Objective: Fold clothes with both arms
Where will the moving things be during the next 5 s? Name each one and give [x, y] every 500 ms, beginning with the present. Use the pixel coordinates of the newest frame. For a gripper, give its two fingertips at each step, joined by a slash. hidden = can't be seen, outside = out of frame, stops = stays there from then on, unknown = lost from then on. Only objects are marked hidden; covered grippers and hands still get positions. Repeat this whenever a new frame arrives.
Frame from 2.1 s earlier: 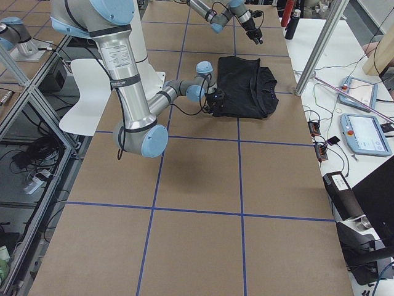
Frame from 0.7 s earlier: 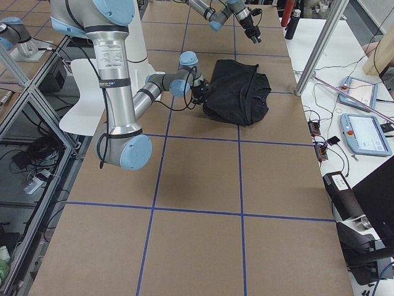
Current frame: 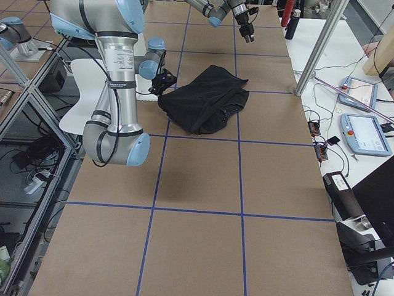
black shirt: [206, 101] [204, 101] [202, 102] [200, 102] [200, 102] [200, 102] [200, 102] [202, 101] [204, 100] [216, 95] [230, 91]
robot's left gripper: [248, 43]/[252, 42] [237, 40]/[242, 39] [219, 52]/[224, 52] [211, 61]/[216, 63] [209, 64]/[213, 66] [208, 66]/[212, 68] [207, 67]/[210, 69] [208, 69]/[209, 70] [215, 66]/[215, 66] [243, 62]/[244, 62] [265, 67]/[265, 67]
robot's right gripper: [159, 99]/[159, 99] [154, 96]/[149, 100] [178, 85]/[166, 93] [189, 83]/[177, 91] [190, 84]/[178, 92] [190, 84]/[178, 92] [190, 85]/[179, 93] [190, 85]/[179, 93] [190, 85]/[179, 93] [191, 85]/[179, 93] [195, 84]/[184, 92]

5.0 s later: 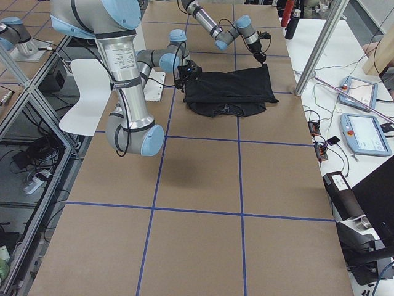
robot's left gripper: [264, 67]/[264, 67] [263, 63]/[267, 64] [244, 49]/[249, 49] [235, 42]/[240, 43] stops
robot's right gripper: [195, 84]/[183, 92] [202, 80]/[191, 89] [201, 78]/[192, 88] [189, 87]/[188, 94] [184, 97]/[187, 100] [187, 95]/[190, 98] [190, 97]/[193, 99] [192, 99]/[192, 99] [194, 100]/[194, 100] [183, 104]/[183, 104] [186, 102]/[186, 103]

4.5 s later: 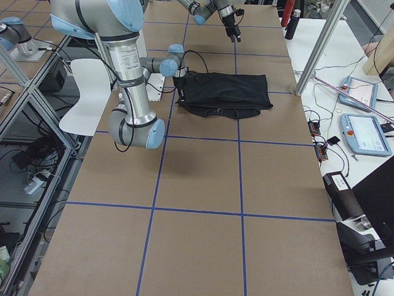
robot's left gripper: [234, 43]/[239, 43] [234, 43]/[239, 43] [234, 43]/[239, 43] [234, 43]/[239, 42] [234, 43]/[239, 43] [234, 43]/[239, 43] [234, 43]/[239, 42] [234, 43]/[239, 42] [233, 43]/[239, 42] [222, 48]/[230, 45] [199, 58]/[208, 56]
robot's right gripper: [183, 104]/[183, 104] [186, 101]/[187, 103] [190, 95]/[185, 103] [190, 99]/[182, 106] [190, 100]/[182, 107] [193, 100]/[184, 107] [192, 101]/[184, 107] [191, 104]/[186, 107] [189, 104]/[189, 104] [187, 101]/[186, 102] [186, 101]/[186, 102]

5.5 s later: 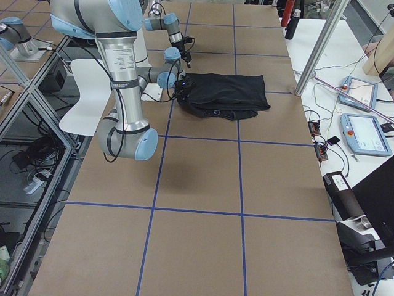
black shirt: [222, 96] [222, 96] [222, 96] [222, 96] [217, 95] [210, 94] [204, 93] [203, 93] [206, 94] [210, 95] [213, 95]
robot's left gripper: [182, 69]/[189, 69] [177, 73]/[184, 74] [179, 75]/[181, 76] [180, 75]/[180, 75] [177, 69]/[177, 69] [172, 56]/[172, 56] [169, 47]/[169, 47] [170, 42]/[170, 42] [180, 46]/[180, 46] [197, 50]/[197, 50] [212, 55]/[212, 55]
robot's right gripper: [186, 101]/[186, 101] [186, 101]/[186, 101] [186, 101]/[185, 101] [186, 101]/[186, 101] [185, 98]/[184, 99] [177, 91]/[176, 92] [170, 85]/[169, 86] [170, 82]/[169, 83] [185, 86]/[184, 87] [200, 90]/[199, 90] [212, 93]/[211, 94]

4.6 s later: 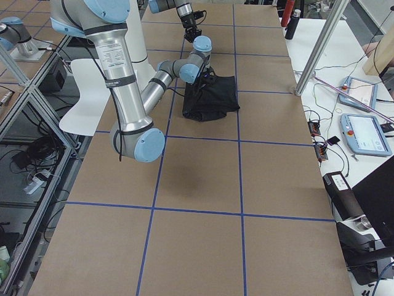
black shirt: [210, 96] [213, 95] [217, 95] stops
robot's left gripper: [198, 50]/[198, 50] [214, 56]/[214, 56] [233, 61]/[233, 61] [248, 61]/[256, 59] [241, 55]/[248, 54] [230, 41]/[231, 44] [229, 20]/[225, 25] [230, 2]/[225, 8] outside/[225, 1] stops
robot's right gripper: [201, 90]/[200, 90] [213, 94]/[213, 94] [234, 99]/[232, 100] [258, 94]/[250, 99] [257, 98]/[247, 108] [251, 117]/[245, 130] [245, 145]/[244, 162] [236, 171]/[238, 191] [230, 178]/[233, 199] stops

